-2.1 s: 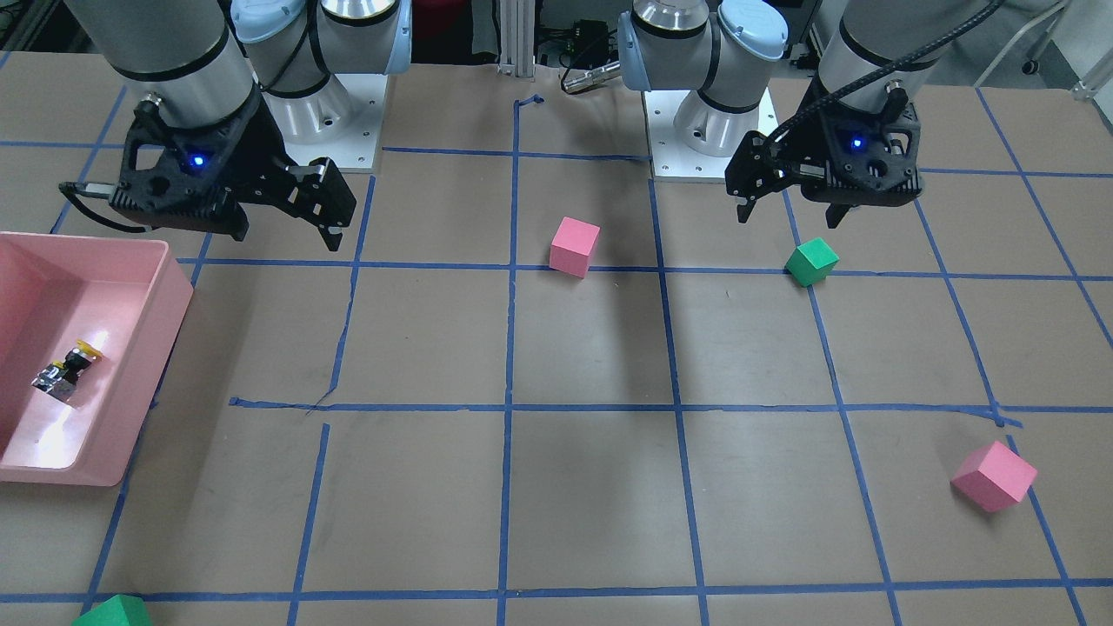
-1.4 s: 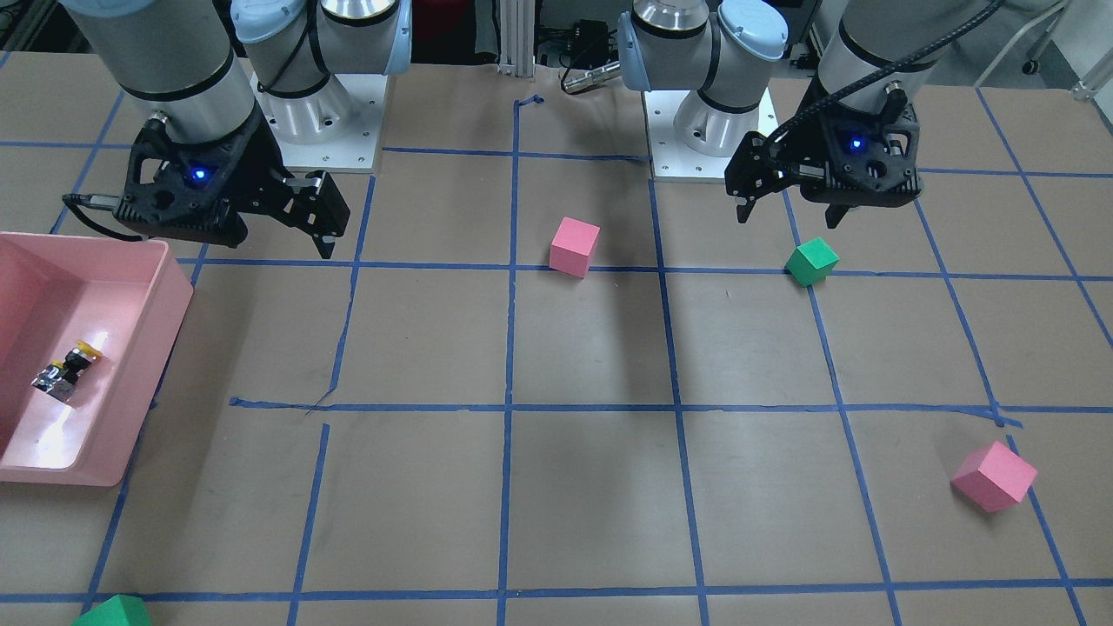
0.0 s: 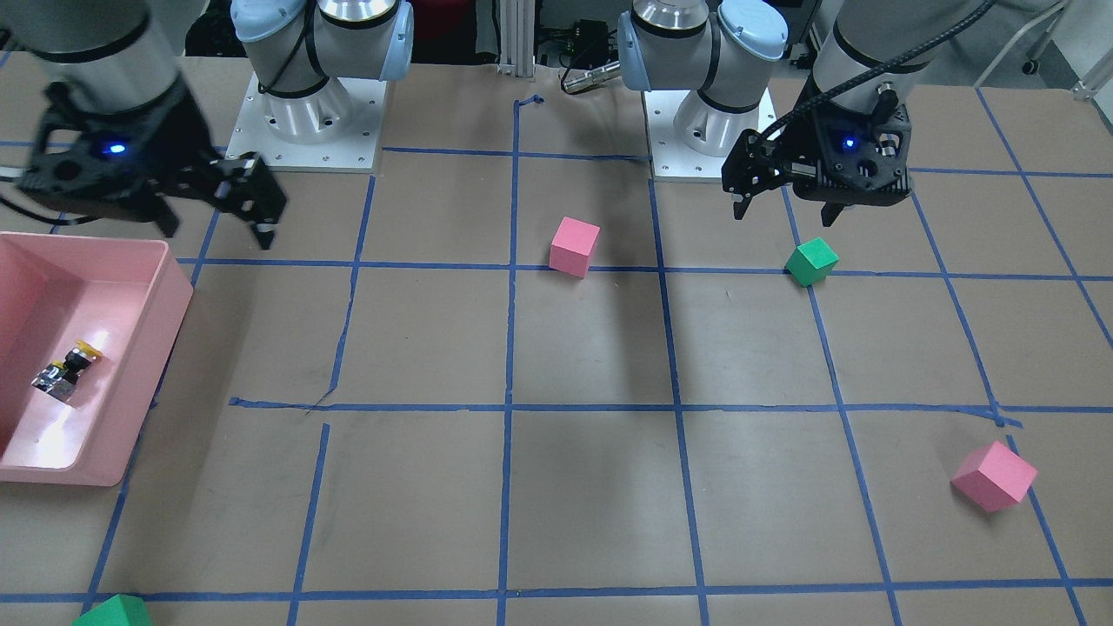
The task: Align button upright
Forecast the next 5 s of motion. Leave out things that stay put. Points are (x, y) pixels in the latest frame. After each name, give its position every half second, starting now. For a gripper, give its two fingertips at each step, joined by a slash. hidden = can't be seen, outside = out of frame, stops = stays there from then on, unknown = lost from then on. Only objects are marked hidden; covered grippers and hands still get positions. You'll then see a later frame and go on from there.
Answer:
robot's right gripper: (270, 247)/(184, 236) (77, 310)/outside (67, 365)/outside (91, 374)/(25, 363) (119, 361)/(65, 351) (107, 358)/(83, 354) (42, 346)/(42, 346) (59, 334)/(44, 333) (108, 331)/(48, 327) (117, 333)/(57, 329) (99, 337)/(32, 349)

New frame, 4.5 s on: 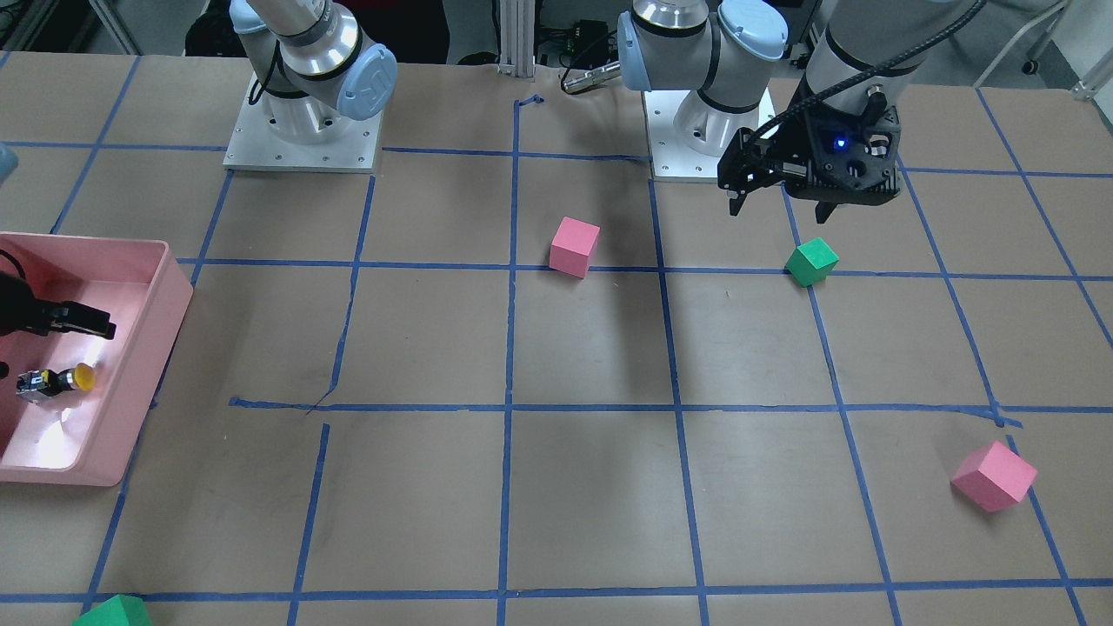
robot's right gripper: (117, 333)/(57, 329) (97, 337)/(29, 352) (91, 335)/(31, 380) (83, 343)/(32, 398) (90, 349)/(50, 408) (89, 350)/(62, 411) (105, 336)/(83, 395) (111, 332)/(91, 390) (129, 338)/(109, 395) (144, 336)/(129, 388) (126, 355)/(125, 361)

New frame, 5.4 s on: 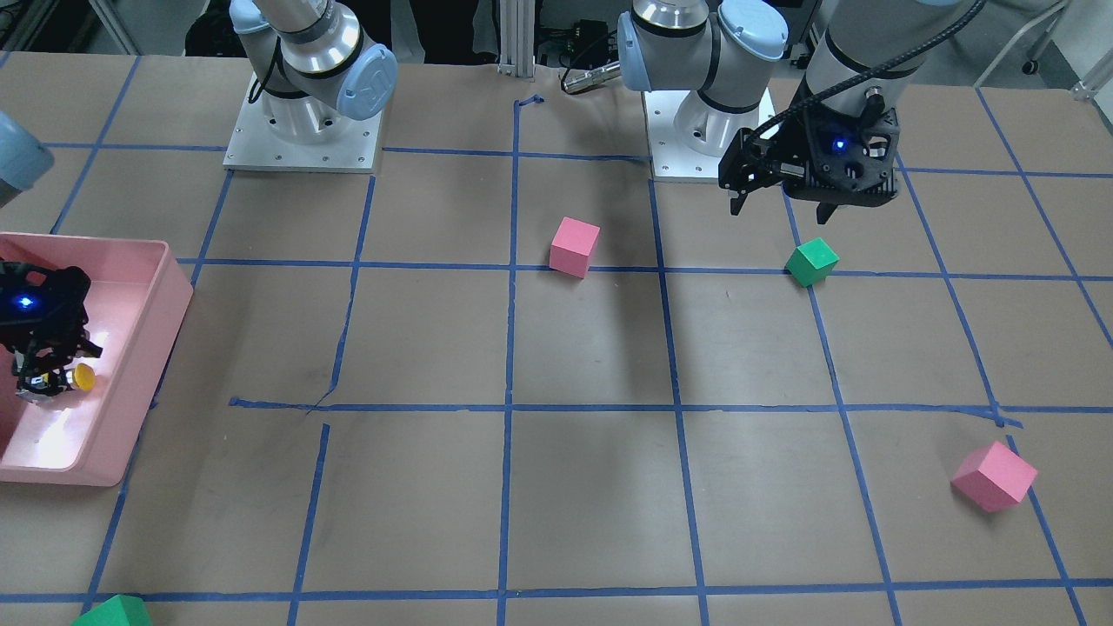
robot's left gripper: (815, 218)/(737, 211) (816, 221)/(737, 214) (818, 226)/(739, 218) (824, 232)/(744, 225) (843, 229)/(758, 223) (849, 219)/(762, 212) (849, 216)/(761, 209) stops
robot's right gripper: (104, 354)/(104, 354) (53, 341)/(53, 341) (57, 340)/(56, 341) (103, 317)/(80, 367) (118, 311)/(92, 372) (132, 309)/(108, 368) (119, 314)/(94, 373) (108, 312)/(82, 371) (106, 310)/(82, 369) (106, 310)/(86, 369) (84, 300)/(63, 358)

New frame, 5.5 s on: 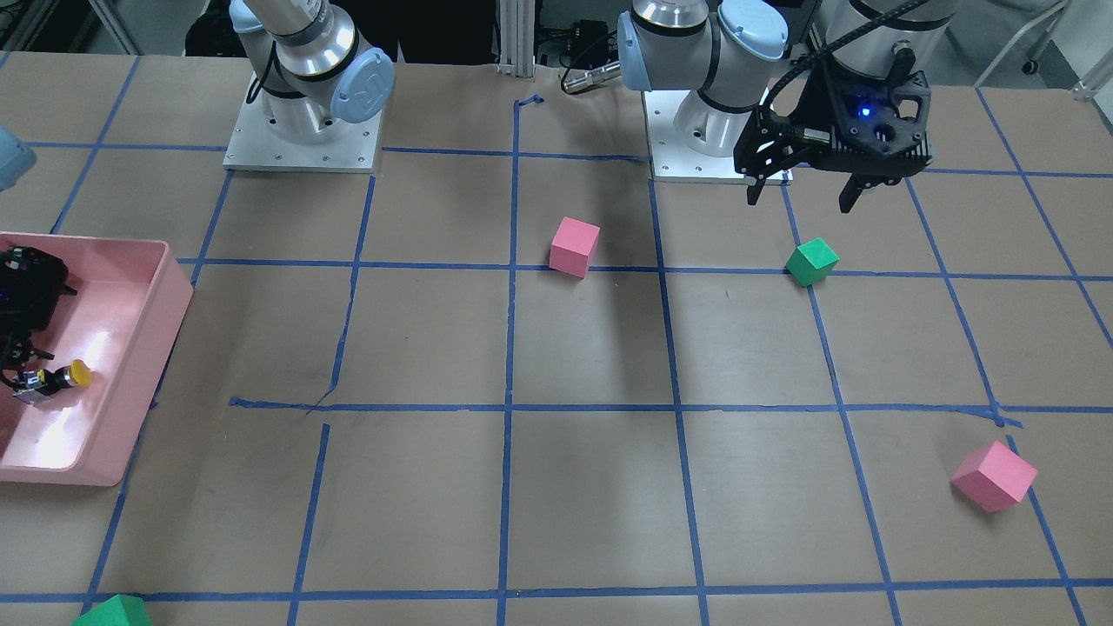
robot's right gripper: (77, 296)/(55, 355) (77, 297)/(55, 355) (81, 289)/(60, 348) (81, 281)/(62, 340) (73, 289)/(51, 347) (50, 305)/(22, 363) (41, 315)/(11, 373) (30, 325)/(1, 384) stops

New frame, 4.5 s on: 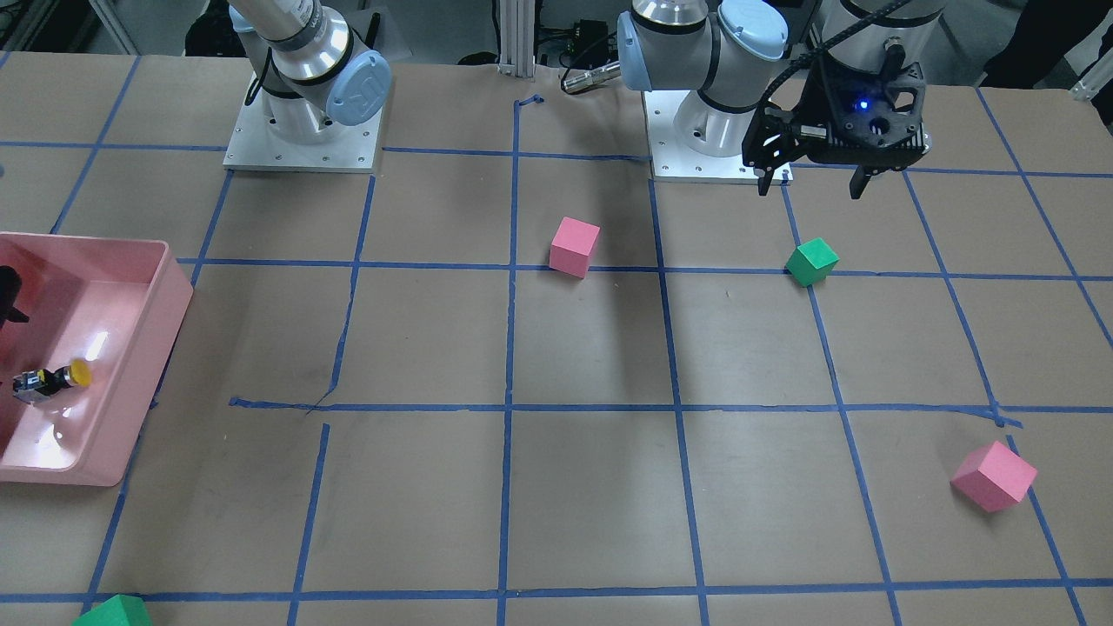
robot's right gripper: (28, 323)/(2, 382) (32, 318)/(6, 377) (52, 325)/(24, 383) (72, 331)/(46, 390) (91, 332)/(67, 391) (95, 332)/(72, 391) (97, 332)/(74, 390) (99, 333)/(76, 391) (104, 337)/(80, 395) (110, 339)/(88, 394) (99, 356)/(94, 372)

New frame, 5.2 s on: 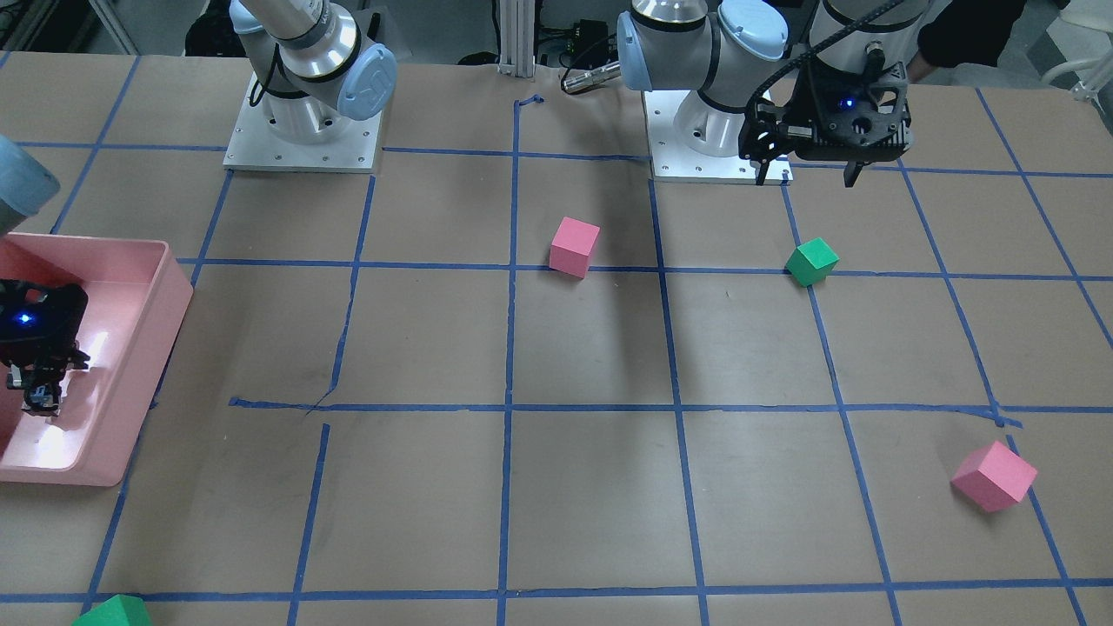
black push button with yellow cap: (44, 389) hidden hidden hidden hidden (271, 417) (380, 433) (490, 449) (514, 452) (521, 452) (527, 450)
robot's right gripper: (91, 361)/(90, 364) (65, 353)/(63, 356) (23, 338)/(21, 342) (40, 338)/(38, 342) (166, 364)/(164, 368) (329, 387)/(329, 391) (433, 406)/(433, 410) (519, 414)/(519, 418) (537, 416)/(537, 420) (541, 414)/(542, 418) (549, 405)/(549, 418)

